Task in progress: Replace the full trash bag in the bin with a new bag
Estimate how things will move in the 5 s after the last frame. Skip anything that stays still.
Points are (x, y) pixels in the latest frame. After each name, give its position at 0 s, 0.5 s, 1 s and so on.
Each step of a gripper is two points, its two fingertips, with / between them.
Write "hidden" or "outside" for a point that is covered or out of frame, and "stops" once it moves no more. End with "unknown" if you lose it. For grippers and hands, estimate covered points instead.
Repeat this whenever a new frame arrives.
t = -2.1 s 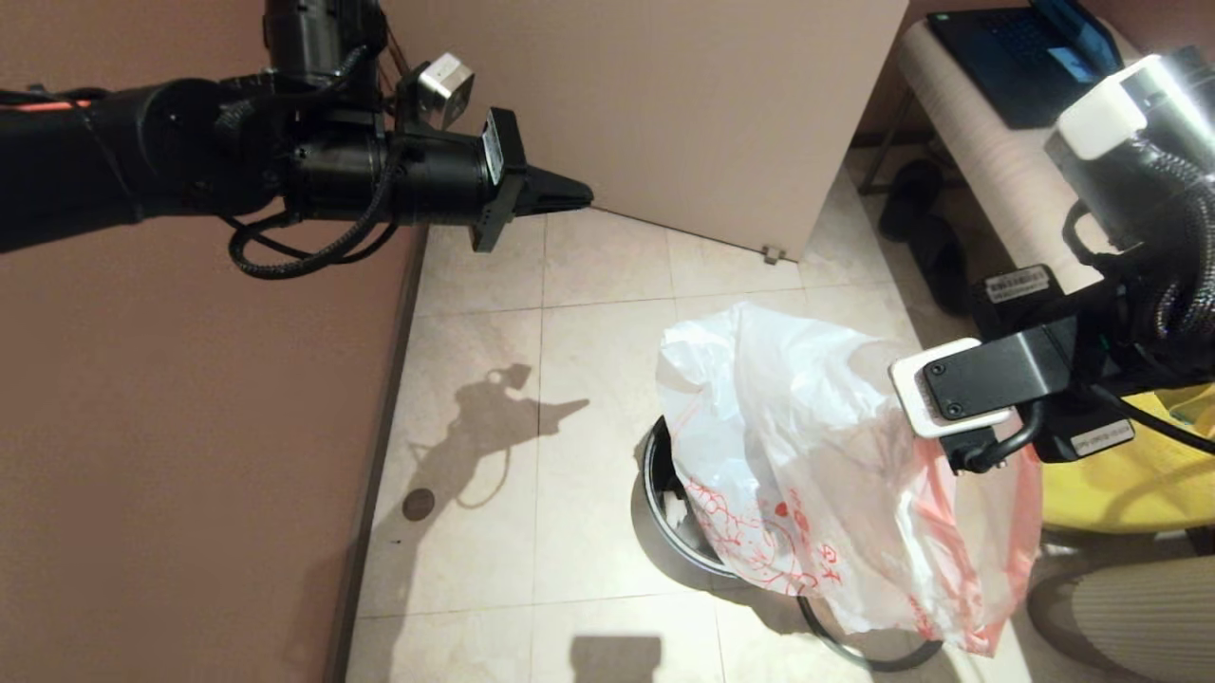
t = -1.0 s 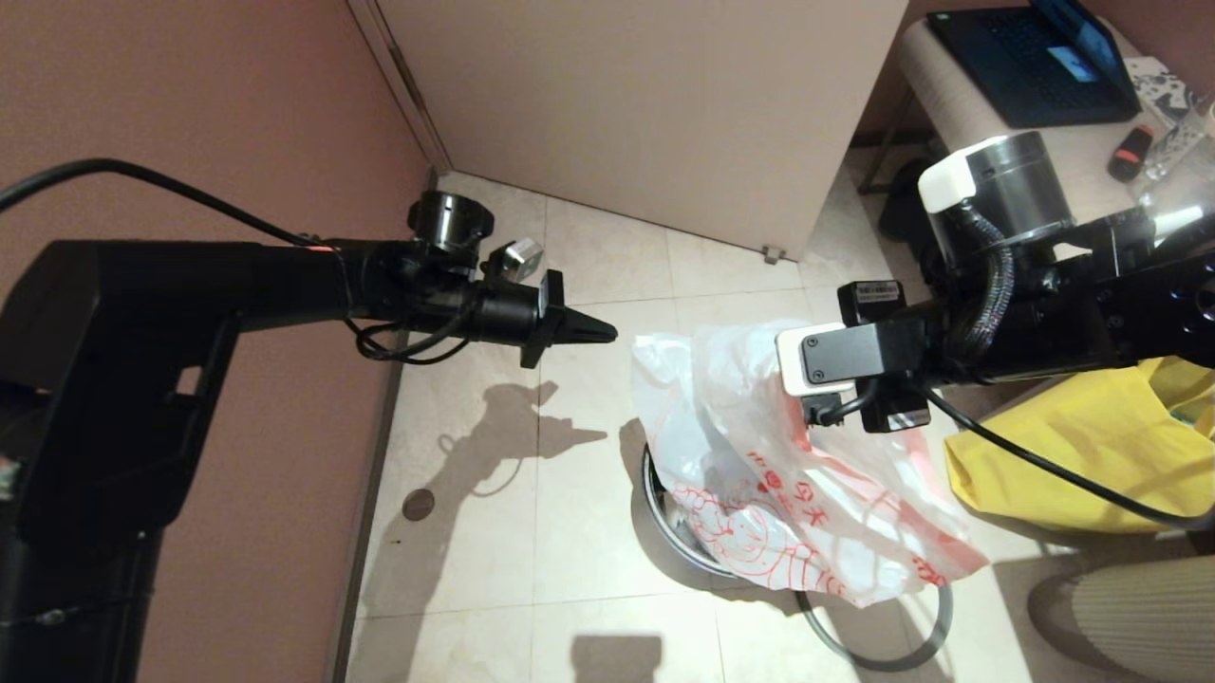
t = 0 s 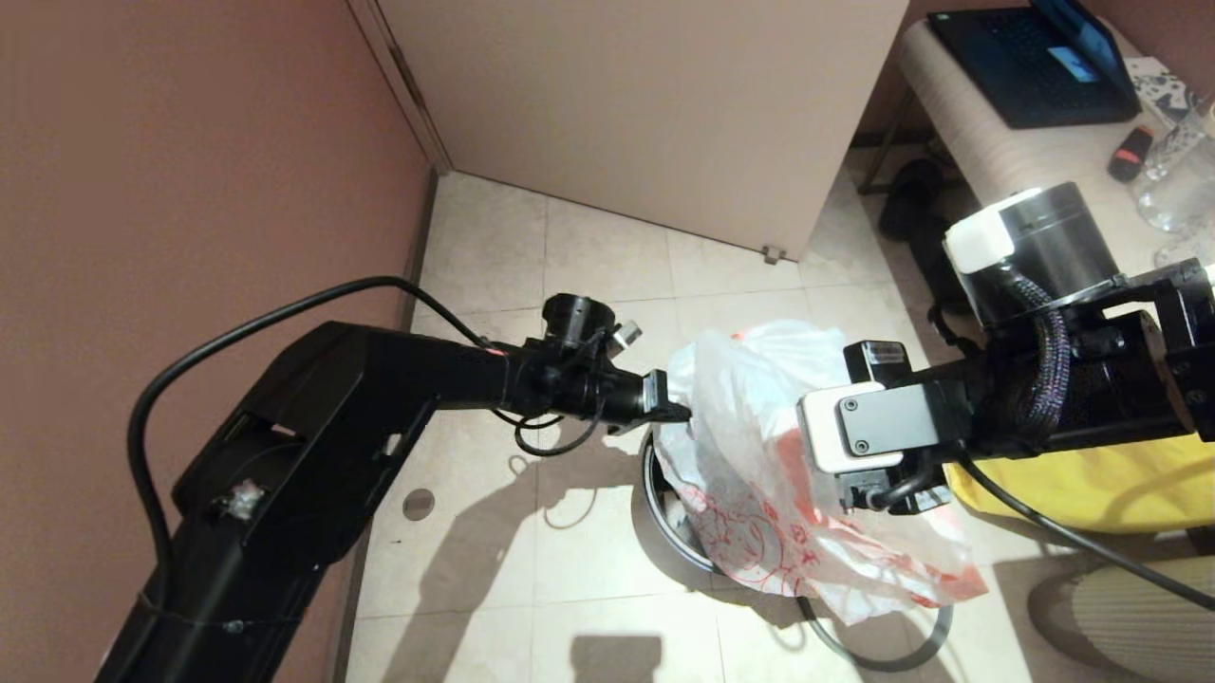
white plastic bag with red print: (803, 484) (820, 505) (824, 521) (822, 534) (820, 546) (806, 539) (794, 537) (802, 544) (811, 547) (806, 548) (801, 550)
round black trash bin: (740, 491) (752, 504) (756, 512) (757, 517) stops
robot's left gripper: (689, 417)/(690, 416) (705, 485)/(706, 486) (692, 485)/(693, 485) (692, 444)/(693, 445) (659, 392)/(660, 392) (625, 348)/(625, 348) (614, 324)/(615, 324) (619, 312)/(620, 311) (601, 306)/(602, 305) (558, 263)/(559, 262) (537, 235)/(538, 234)
robot's right gripper: (798, 436)/(797, 434) (804, 441)/(804, 438) (795, 435)/(794, 433) (793, 426)/(793, 424) (804, 423)/(803, 420) (740, 405)/(740, 402) (749, 350)/(750, 349) (828, 410)/(829, 408) (872, 425)/(872, 423) (842, 479)/(843, 477) (778, 452)/(779, 451)

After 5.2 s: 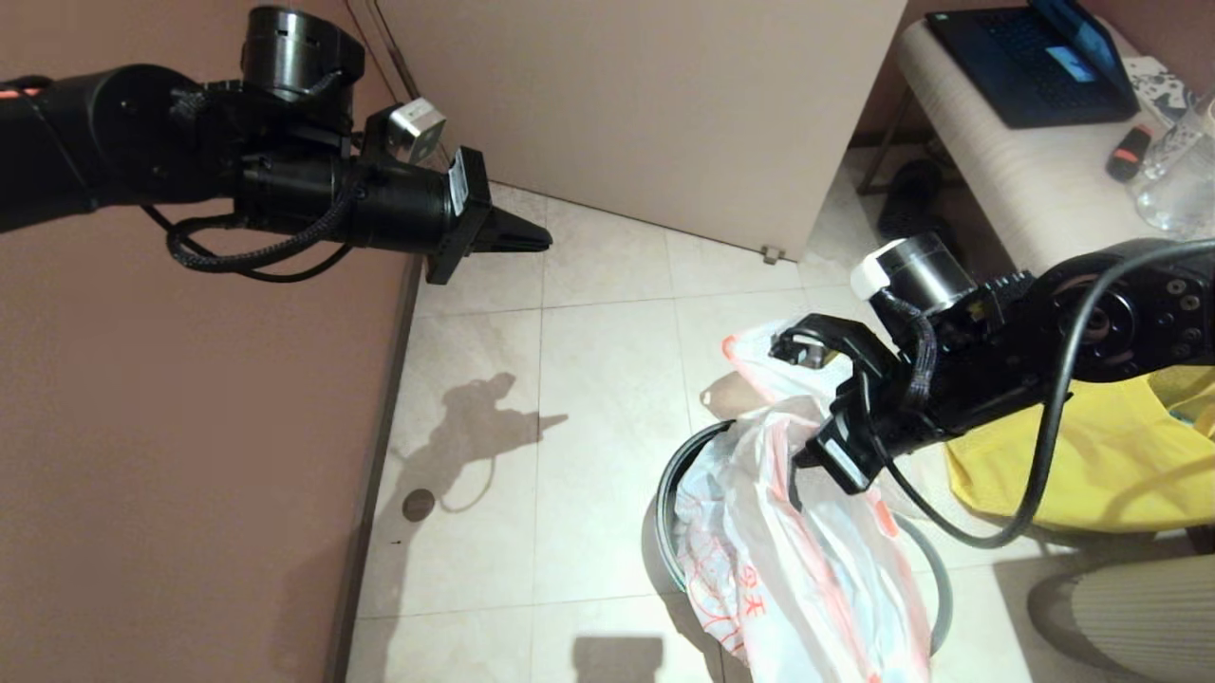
white plastic bag with red print: (799, 550) (795, 550) (799, 550) (806, 550) (812, 546) (806, 546) (814, 546) (828, 546) (832, 546) (814, 546) (790, 549)
robot's left gripper: (539, 243)/(540, 242) (545, 283)/(546, 282) (567, 289)/(568, 288) (563, 284)/(564, 283) (570, 287)/(571, 286) (584, 299)/(586, 298) (584, 299)/(585, 298) (584, 297)/(585, 297) (584, 296)/(585, 296) (582, 295)/(583, 294) (598, 319)/(599, 318)
robot's right gripper: (799, 455)/(801, 453) (821, 448)/(822, 447) (772, 476)/(788, 438) (814, 470)/(857, 406) (824, 501)/(889, 436) (875, 543)/(911, 446) (915, 531)/(959, 437) (992, 549)/(1042, 520) (1013, 649)/(1015, 648) (868, 552)/(870, 551) (796, 450)/(798, 450)

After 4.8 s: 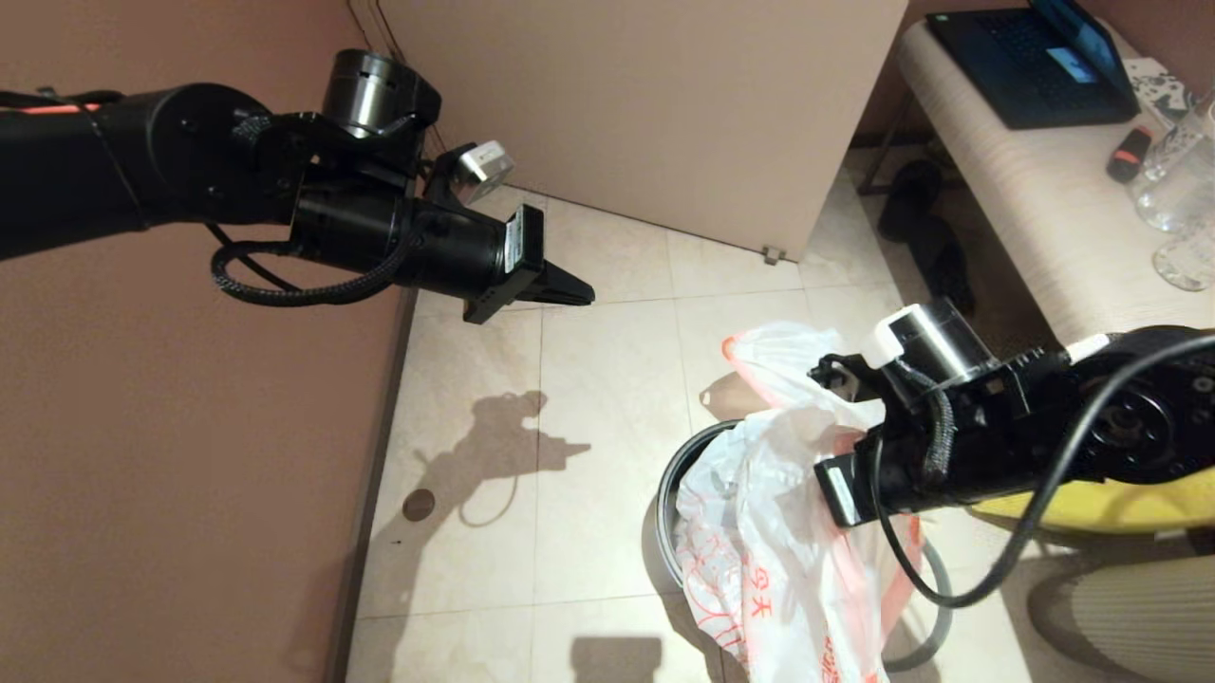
white plastic bag with red print: (795, 546) (787, 549) (789, 548) (787, 553) (786, 554) (782, 556) (776, 568) (777, 573) (780, 567) (782, 556) (781, 552)
robot's left gripper: (587, 300)/(588, 300) (602, 330)/(604, 329) (602, 328)/(603, 328) (612, 330)/(613, 330) (605, 328)/(606, 327) (563, 297)/(564, 296) (491, 262)/(492, 261) (482, 250)/(483, 249) (465, 239)/(466, 238) (496, 265)/(497, 264) (574, 349)/(588, 346)
robot's right gripper: (825, 489)/(826, 489) (762, 437)/(764, 437) (721, 425)/(723, 425) (708, 446)/(709, 446) (705, 437)/(706, 437) (669, 427)/(671, 427) (623, 461)/(624, 461) (615, 487)/(617, 486) (687, 506)/(689, 505) (761, 463)/(763, 462) (873, 458)/(875, 457)

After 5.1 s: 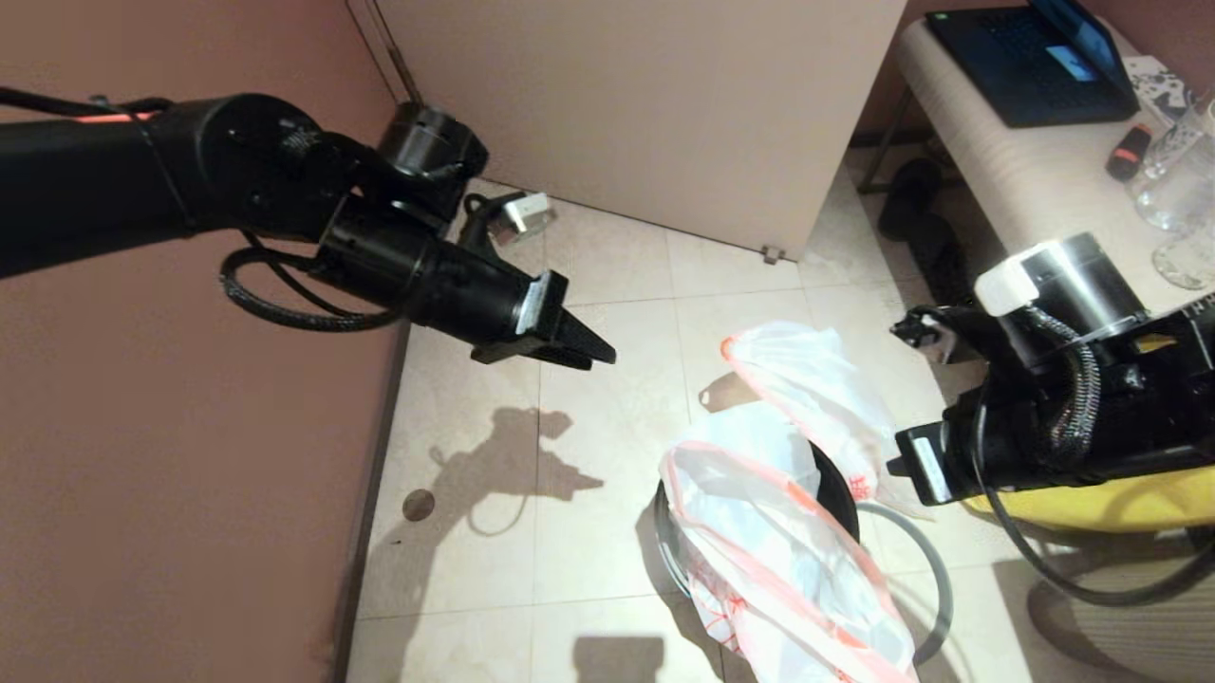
white plastic bag with red print: (780, 552) (780, 552) (781, 552) (782, 552) (781, 552) (778, 552) (774, 549) (770, 546) (759, 542) (749, 537) (737, 530)
robot's left gripper: (583, 363)/(604, 359) (608, 424)/(671, 439) (628, 455)/(703, 482) (632, 470)/(697, 497) (660, 491)/(663, 492) (665, 474)/(667, 475) (662, 460)/(664, 460) (658, 454)/(659, 455) (641, 434)/(643, 435) (623, 411)/(624, 411) (609, 398)/(611, 398)
robot's right gripper: (893, 462)/(895, 462) (958, 476)/(960, 475) (971, 485)/(973, 484) (972, 490)/(974, 490) (954, 502)/(956, 502) (869, 523)/(871, 523) (853, 518)/(883, 510) (816, 539)/(879, 513) (837, 584)/(914, 558) (858, 634)/(945, 608) (847, 635)/(921, 617)

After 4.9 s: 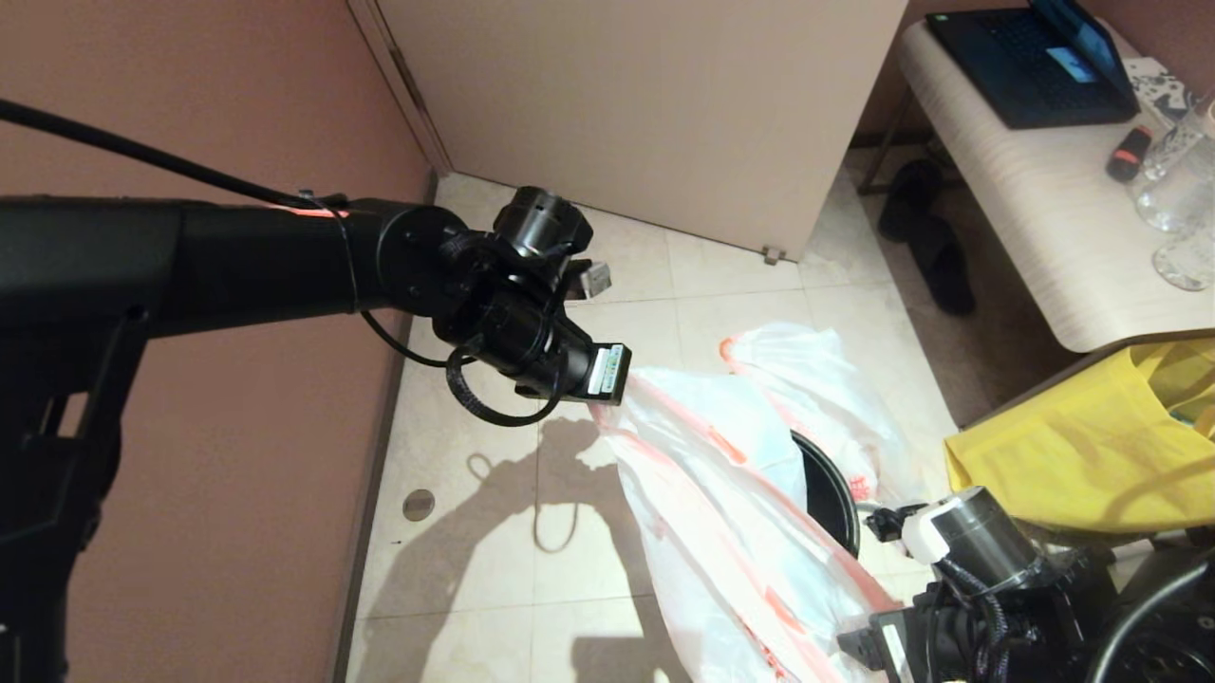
white plastic bag with red print: (738, 531) (731, 523) (751, 508) (754, 507) (748, 517) (748, 511) (745, 504) (712, 494) (660, 540) (649, 558) (647, 576)
round black trash bin: (757, 522) (757, 522) (757, 522) (758, 526) (759, 528) (753, 521) (748, 518) (720, 525) (666, 590) (664, 598) (661, 579)
robot's left gripper: (611, 399)/(613, 400) (596, 386)/(597, 386) (606, 405)/(608, 405) (606, 444)/(608, 444) (606, 491)/(607, 491) (622, 497)/(624, 497) (660, 480)/(661, 480) (626, 449)/(627, 449) (597, 471)/(598, 470) (539, 501)/(541, 501) (518, 570)/(519, 570)
robot's right gripper: (844, 637)/(927, 618) (863, 641)/(869, 639) (909, 593)/(911, 593) (907, 551)/(908, 551) (887, 566)/(889, 565) (854, 542)/(856, 542) (846, 506)/(847, 506) (811, 488)/(812, 488) (729, 498)/(730, 497) (760, 525)/(762, 525) (807, 568)/(808, 567)

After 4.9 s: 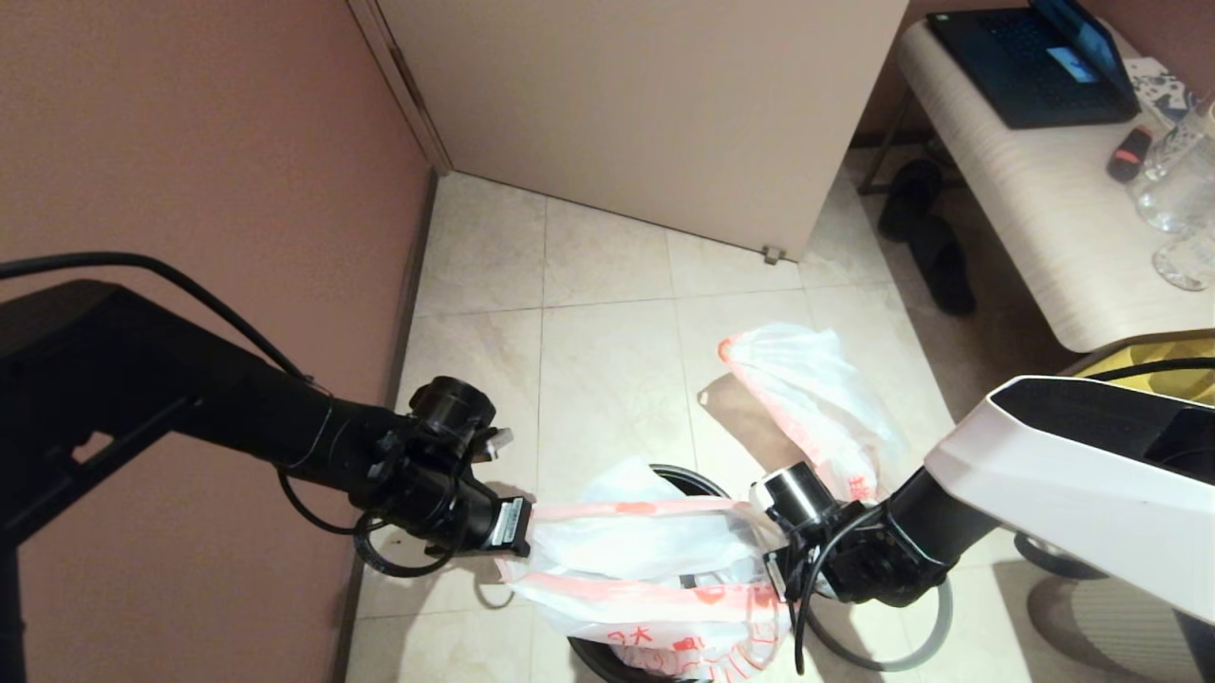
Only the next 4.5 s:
white plastic bag with red print: (649, 573) (642, 584) (617, 551) (601, 506) (604, 482) (595, 477) (592, 487) (586, 469) (575, 455) (562, 442)
round black trash bin: (663, 579) (655, 579) (631, 545) (614, 504) (616, 479) (606, 474) (600, 486) (586, 471) (557, 465) (525, 462)
robot's left gripper: (521, 553)/(522, 553) (514, 596)/(515, 596) (519, 550)/(520, 550) (515, 490)/(516, 489) (527, 463)/(528, 463) (526, 468)/(528, 467) (514, 458)/(515, 458) (496, 454)/(497, 454) (488, 426)/(489, 426) (492, 402)/(494, 401)
robot's right gripper: (804, 559)/(805, 558) (794, 598)/(796, 597) (733, 560)/(735, 559) (690, 477)/(691, 477) (710, 475)/(711, 475) (688, 476)/(690, 476) (707, 504)/(709, 503) (711, 463)/(713, 462) (691, 437)/(693, 437) (670, 433)/(671, 433)

